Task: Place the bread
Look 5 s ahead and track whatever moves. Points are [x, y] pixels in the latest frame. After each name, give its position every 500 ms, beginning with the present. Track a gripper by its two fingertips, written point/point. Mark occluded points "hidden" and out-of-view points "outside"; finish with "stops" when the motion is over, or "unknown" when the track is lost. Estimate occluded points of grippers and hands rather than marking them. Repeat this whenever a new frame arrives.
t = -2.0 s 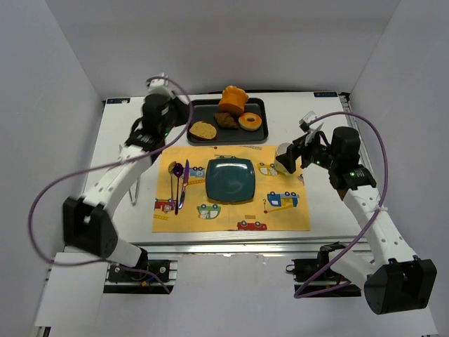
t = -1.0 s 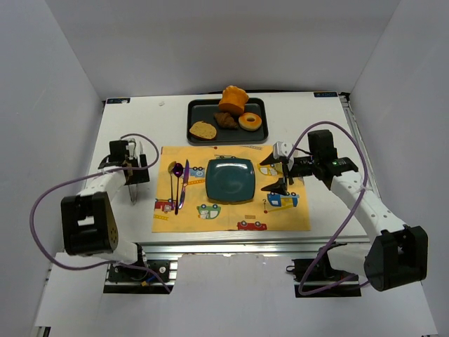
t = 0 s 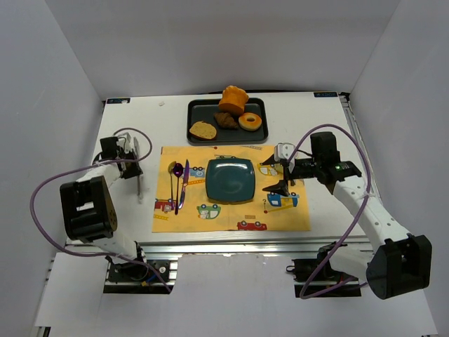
metal tongs: [137, 167] [183, 129] [203, 126] [196, 134] [190, 139] [190, 141] [191, 142] stops
robot's left gripper: [140, 172]/[142, 172] [186, 134]/[188, 133] [202, 130]/[208, 127] [196, 138]/[201, 135] [190, 142]/[194, 136] [191, 146]/[195, 140] [192, 146]/[196, 139] [193, 147]/[197, 140] stops

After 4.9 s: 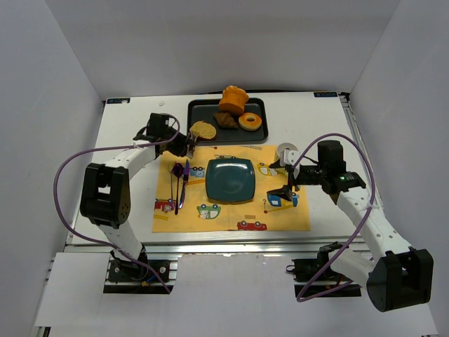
metal tongs: [192, 144] [191, 141] [196, 157] [202, 188] [205, 184] [220, 150] [231, 133] [233, 131] [234, 134] stops
bread slice: [203, 130] [203, 127] [223, 134] [231, 172] [234, 183] stops
robot's left gripper: [194, 149]/[196, 144] [194, 144]/[195, 141] [199, 164]/[201, 162] [205, 201]/[207, 199] [203, 189]/[210, 186] [218, 152]/[222, 149] [233, 141]/[237, 135] [235, 137]/[239, 130] [235, 141]/[239, 134] [237, 143]/[240, 134] [239, 138]/[241, 134]
robot's right gripper: [266, 191]/[269, 167] [267, 192]/[269, 167] [269, 190]/[273, 165] stops

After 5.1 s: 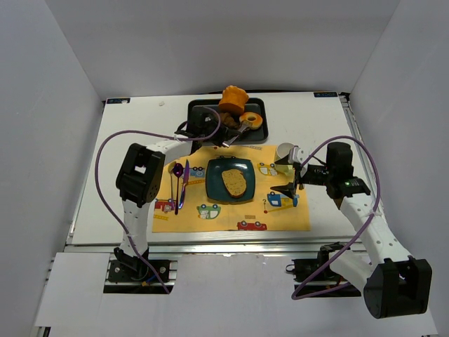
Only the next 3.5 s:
metal tongs: [237, 133] [231, 135] [220, 161] [208, 192] [205, 189] [182, 172] [159, 172] [138, 173]
orange bagel: [250, 121] [250, 113] [244, 139] [236, 174] stops
robot's left gripper: [239, 138]/[241, 134] [233, 139]/[235, 135] [217, 176]/[219, 173] [209, 197]/[212, 195] [204, 198]/[211, 192] [183, 174]/[184, 173] [143, 179]/[144, 179] [133, 178]/[143, 179]
robot's right gripper: [270, 187]/[275, 162] [271, 187]/[276, 163] [271, 187]/[275, 163] [271, 189]/[275, 166] [271, 189]/[275, 165] [271, 190]/[275, 165] [270, 193]/[272, 169] [268, 195]/[268, 171]

